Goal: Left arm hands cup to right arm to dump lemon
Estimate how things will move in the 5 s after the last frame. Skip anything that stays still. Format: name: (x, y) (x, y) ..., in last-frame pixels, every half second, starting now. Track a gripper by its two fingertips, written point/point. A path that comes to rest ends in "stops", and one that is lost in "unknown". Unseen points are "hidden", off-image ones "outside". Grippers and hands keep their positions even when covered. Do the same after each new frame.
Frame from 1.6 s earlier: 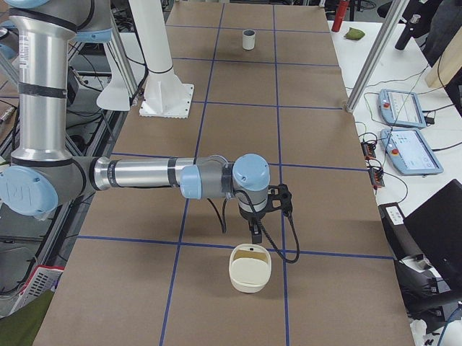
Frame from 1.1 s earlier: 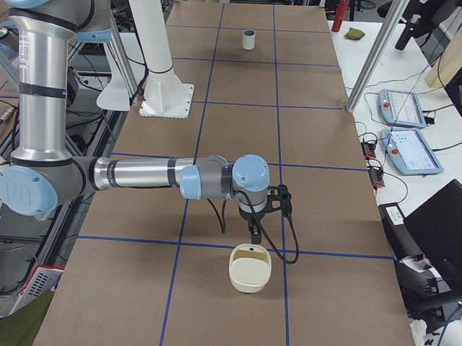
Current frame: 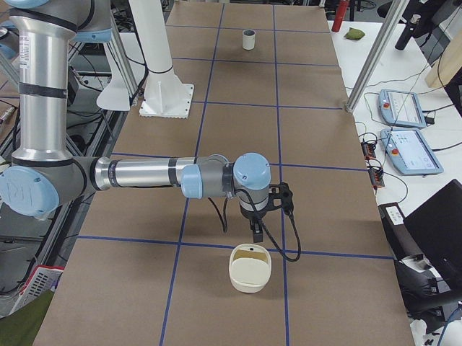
white cup with handle: (248, 40) (248, 40) (248, 40) (248, 40) (248, 40) (248, 39) (247, 38) (259, 34) (271, 29) (281, 32) (289, 36)
robot's left gripper: outside/(265, 5) (252, 15)/(256, 20) (246, 23)/(250, 28) (246, 26)/(250, 32) (245, 29)/(249, 35) (245, 33)/(247, 36) (245, 33)/(245, 33) (252, 27)/(252, 27) (268, 22)/(268, 22) (283, 22)/(284, 22) (292, 27)/(293, 28)
robot's right gripper: (253, 211)/(257, 237) (252, 210)/(257, 236) (254, 209)/(259, 234) (254, 207)/(258, 233) (253, 207)/(258, 233) (253, 207)/(258, 233) (255, 200)/(260, 225) (267, 185)/(275, 209) (283, 160)/(293, 182) (295, 127)/(307, 144) (291, 100)/(303, 112)

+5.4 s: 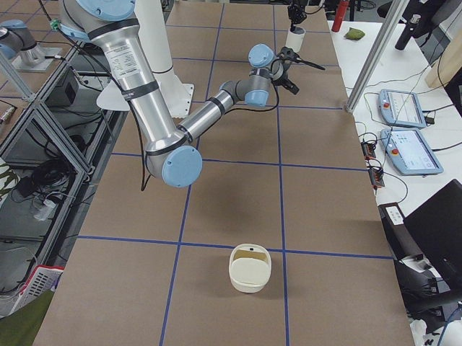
white cup with handle: (295, 40) (290, 47) (285, 54) (277, 60) (271, 66) (266, 68) (264, 68) stops
robot's left gripper: (292, 33)/(292, 33) (289, 42)/(289, 43) (282, 47)/(283, 47) (277, 53)/(277, 53) (269, 58)/(269, 58) (265, 61)/(265, 61) (262, 61)/(262, 61) (262, 60)/(262, 61) (261, 60)/(261, 60) (261, 60)/(263, 62) (262, 53)/(269, 59)
robot's right gripper: (281, 81)/(294, 91) (262, 70)/(275, 79) (256, 68)/(269, 77) stops

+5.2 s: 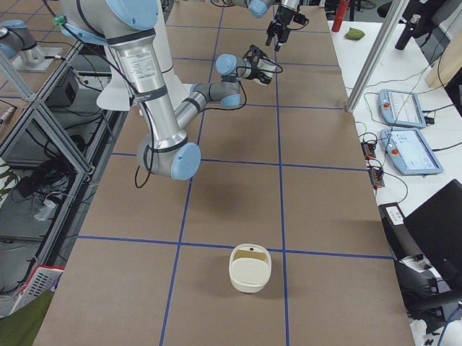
white cup with handle: (265, 72) (279, 88) (280, 119) (279, 151) (277, 181) (263, 194) (255, 204) (253, 211) (254, 215) (256, 219) (258, 222)
robot's left gripper: (267, 49)/(275, 54) (274, 43)/(283, 47) (275, 42)/(284, 47) (277, 40)/(286, 44) (281, 39)/(291, 43) (282, 38)/(291, 42) (283, 36)/(293, 40) stops
robot's right gripper: (259, 70)/(270, 79) (275, 86)/(285, 96) (289, 125)/(297, 138) (290, 149)/(296, 166) (273, 180)/(277, 201) (258, 191)/(262, 214) (255, 194)/(255, 218) (255, 198)/(252, 220) (255, 202)/(250, 221) (259, 209)/(252, 225) (264, 212)/(256, 224)

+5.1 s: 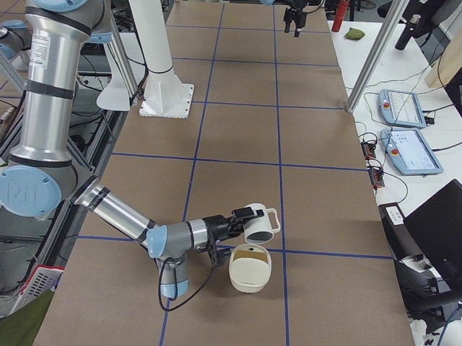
white cup with handle: (258, 223) (254, 223) (252, 224) (251, 224) (251, 224) (255, 221) (258, 219) (258, 216) (258, 214) (256, 213) (252, 215)
robot's right gripper: (264, 213)/(255, 225) (259, 215)/(252, 225) (256, 217)/(249, 224) (253, 219)/(246, 223) (258, 220)/(250, 220) (262, 219)/(253, 216) (267, 215)/(257, 210) (268, 213)/(257, 207) (267, 210)/(257, 207) (262, 206)/(254, 210) (255, 203)/(250, 215)

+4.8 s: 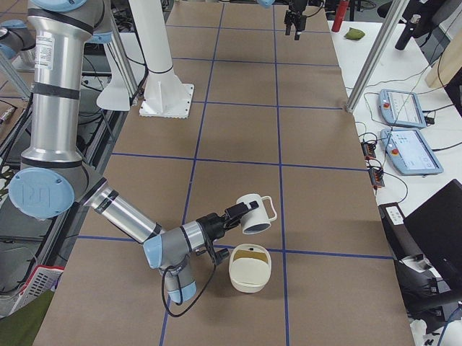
white cup with handle: (254, 213) (249, 218) (247, 220) (251, 217) (276, 191) (302, 165) (320, 140) (310, 124) (300, 109) (290, 96) (281, 86)
robot's left gripper: (288, 37)/(296, 42) (287, 38)/(296, 43) (287, 41)/(294, 45) (286, 41)/(294, 46) (286, 42)/(293, 47) (287, 41)/(294, 47) (287, 42)/(294, 47) (288, 43)/(295, 49) (289, 45)/(295, 51) (288, 50)/(295, 55) (282, 55)/(288, 60)
robot's right gripper: (258, 204)/(252, 213) (250, 203)/(247, 220) (246, 208)/(246, 229) (250, 204)/(251, 227) (265, 190)/(269, 214) (292, 162)/(299, 184) (316, 136)/(326, 154) (313, 128)/(323, 140) (299, 111)/(310, 120) (284, 94)/(295, 101) (276, 86)/(286, 93)

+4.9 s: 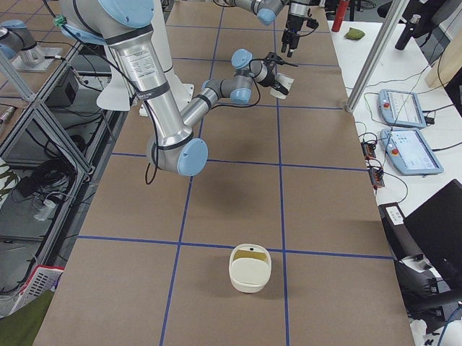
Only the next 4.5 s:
robot's left gripper: (283, 54)/(289, 59) (276, 62)/(281, 66) (276, 66)/(281, 69) (279, 72)/(283, 75) (278, 75)/(280, 77) (276, 77)/(278, 79) (276, 78)/(277, 79) (276, 78)/(277, 78) (278, 77)/(278, 77) (282, 73)/(282, 73)

